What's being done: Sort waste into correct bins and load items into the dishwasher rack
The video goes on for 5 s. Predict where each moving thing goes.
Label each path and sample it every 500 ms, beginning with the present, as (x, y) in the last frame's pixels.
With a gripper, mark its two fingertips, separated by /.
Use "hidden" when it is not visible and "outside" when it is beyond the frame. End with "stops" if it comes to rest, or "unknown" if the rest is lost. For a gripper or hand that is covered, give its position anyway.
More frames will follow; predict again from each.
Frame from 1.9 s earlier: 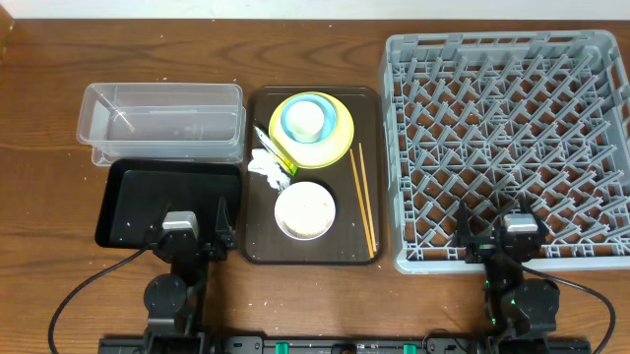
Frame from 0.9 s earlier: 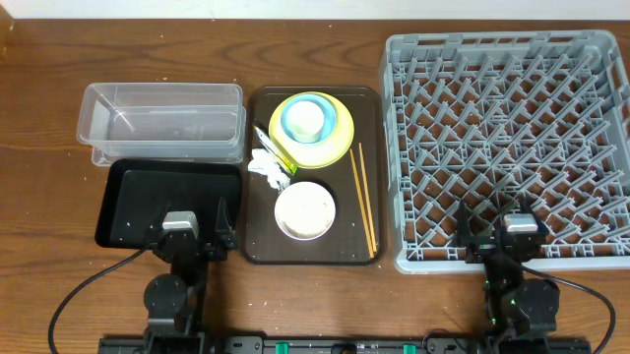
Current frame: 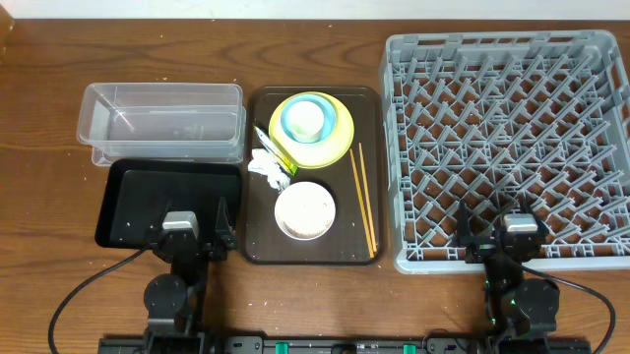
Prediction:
robot's left gripper: (171, 202)/(221, 199) (192, 199)/(240, 203) (194, 199)/(241, 204) (194, 199)/(241, 204) (196, 198)/(241, 202) (187, 198)/(233, 198) (186, 188)/(236, 179) (241, 176)/(242, 176) (254, 171)/(271, 165) (250, 168)/(267, 160) (256, 164)/(274, 158)

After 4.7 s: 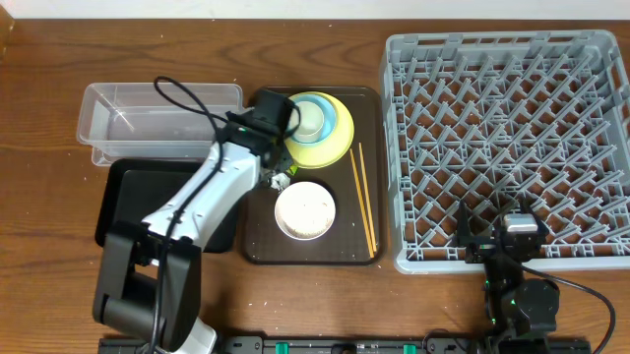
crumpled white napkin: (268, 168) (268, 168) hidden hidden hidden hidden hidden hidden hidden hidden (183, 128)
yellow-green snack wrapper: (276, 151) hidden hidden hidden hidden (265, 163) stops
robot's left gripper: (255, 166)/(272, 159) (255, 168)/(272, 161) (256, 167)/(273, 160) (254, 174)/(271, 167) (262, 171)/(263, 171) (242, 136)/(244, 135) (186, 110)/(188, 108) (171, 121)/(193, 103) (190, 141)/(210, 126) (231, 186)/(254, 175) (253, 192)/(278, 186)

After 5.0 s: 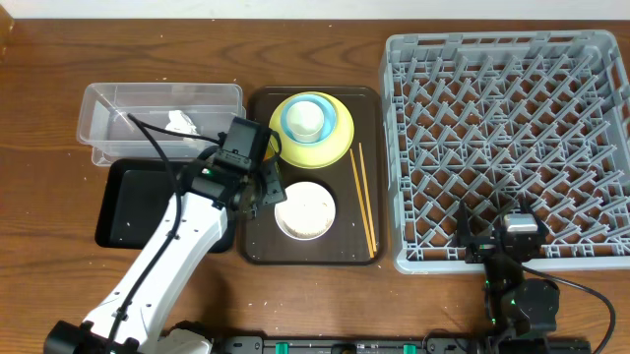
yellow-green snack wrapper: (265, 163) hidden hidden hidden hidden hidden hidden hidden (250, 114) (201, 93) (210, 119)
robot's left gripper: (253, 192)/(277, 185) (255, 194)/(280, 188) (258, 195)/(282, 189) (259, 176)/(277, 172) (256, 173)/(273, 169) (257, 176)/(272, 173) (263, 174)/(269, 173) (263, 166)/(264, 166) (243, 130)/(244, 130) (198, 105)/(199, 105) (189, 113)/(204, 102)

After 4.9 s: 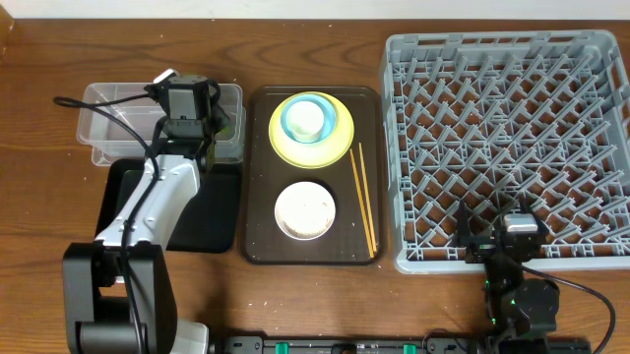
robot's left gripper: (190, 113)/(203, 104) (193, 114)/(211, 103) (256, 152)/(269, 148) (296, 196)/(306, 196) (299, 207)/(307, 208) (291, 202)/(299, 202) (295, 203)/(303, 203) (298, 204)/(300, 204) (294, 214)/(296, 214) (289, 214)/(291, 214) (287, 214)/(289, 214)

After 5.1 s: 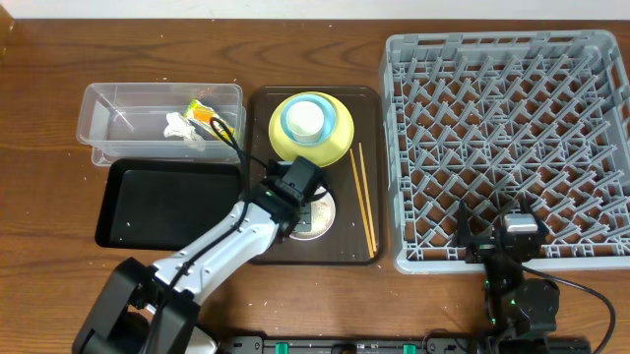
white bowl: (304, 210) (287, 207) (279, 206) (278, 206) (277, 207) (276, 206) (276, 199) (267, 192) hidden (179, 186) (182, 180)
rice: (304, 212) (288, 209) (280, 207) hidden hidden hidden hidden hidden hidden (173, 204) (170, 213)
robot's left gripper: (284, 212)/(286, 212) (259, 202)/(261, 202) (265, 194)/(276, 193) (295, 212)/(311, 215) (300, 214)/(312, 216) (304, 215)/(305, 215) (306, 204)/(307, 204) (251, 183)/(253, 183) (187, 182)/(188, 181) (187, 168)/(188, 168) (173, 164)/(173, 164)

